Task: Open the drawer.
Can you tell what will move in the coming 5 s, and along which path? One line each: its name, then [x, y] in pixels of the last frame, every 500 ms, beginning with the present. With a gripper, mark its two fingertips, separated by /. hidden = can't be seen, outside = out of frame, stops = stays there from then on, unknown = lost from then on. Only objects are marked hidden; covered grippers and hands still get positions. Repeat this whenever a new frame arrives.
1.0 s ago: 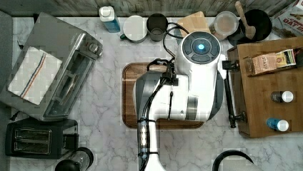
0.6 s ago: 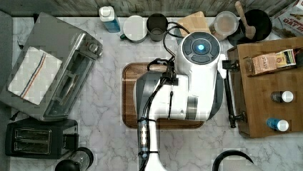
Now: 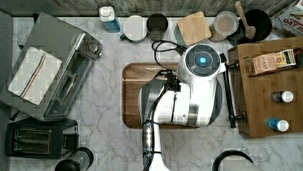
wooden drawer with black handle: [266, 90] [266, 90] [266, 90] [266, 90] [266, 90] [266, 90] [266, 90] [265, 90] [256, 91] [245, 92] [230, 94]
gripper: [197, 87]/[175, 79] [206, 91]/[183, 91] [224, 89]/[202, 93] [237, 91]/[216, 95] [240, 89]/[219, 92] [233, 95]/[213, 98] [233, 93]/[213, 95] [231, 96]/[212, 98] [222, 97]/[203, 100] [211, 99]/[192, 100] [193, 100]/[174, 104]

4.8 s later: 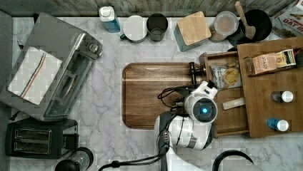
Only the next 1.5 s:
wooden drawer with black handle: [235, 94] [223, 95] [220, 95] [220, 95]
gripper: [200, 99]/[181, 102] [185, 101]/[166, 104] stops

